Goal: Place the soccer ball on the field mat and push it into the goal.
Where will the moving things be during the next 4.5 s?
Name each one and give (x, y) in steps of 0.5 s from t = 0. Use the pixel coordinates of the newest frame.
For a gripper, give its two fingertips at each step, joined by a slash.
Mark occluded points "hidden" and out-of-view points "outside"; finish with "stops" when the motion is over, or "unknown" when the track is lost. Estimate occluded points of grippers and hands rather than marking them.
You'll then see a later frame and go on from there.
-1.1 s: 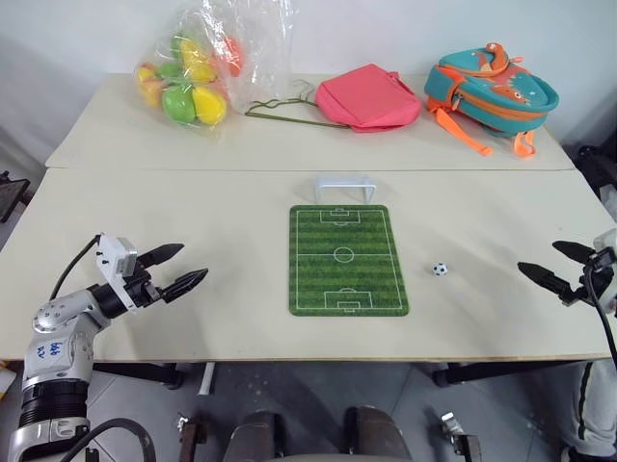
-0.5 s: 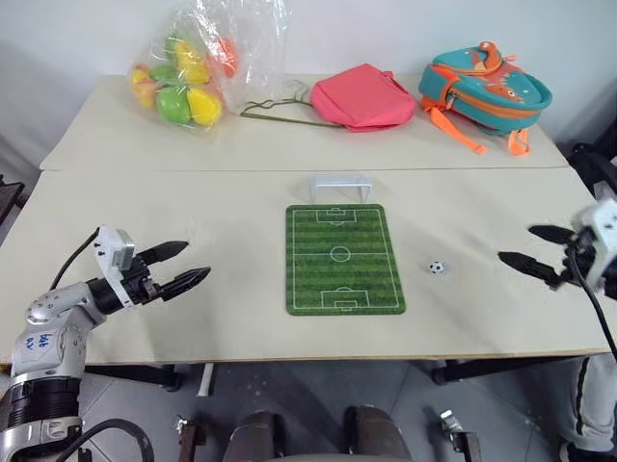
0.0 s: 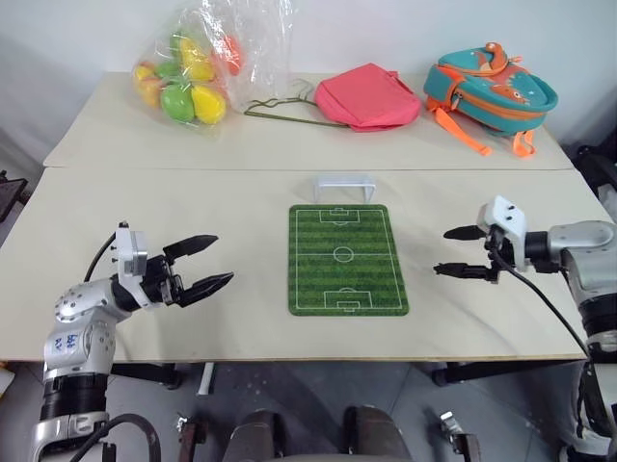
small black-and-white soccer ball: (440, 269) (440, 269) (425, 252) (345, 284) (342, 291) (341, 295) (341, 295) (339, 277) (335, 198) (342, 190)
left gripper: (218, 237)/(234, 273) (213, 243)/(230, 278) (221, 247)/(234, 286) (222, 262)/(232, 305) (219, 271)/(231, 313) (220, 266)/(232, 308) (223, 267)/(232, 311) (222, 269)/(229, 313) (222, 253)/(233, 295) (196, 231)/(218, 256)
right gripper: (443, 235)/(433, 268) (431, 252)/(428, 273) (415, 246)/(415, 260) (334, 277)/(336, 292) (332, 283)/(334, 301) (330, 283)/(334, 306) (334, 299)/(334, 303) (329, 286)/(329, 290) (370, 191)/(370, 193) (436, 218)/(421, 247)

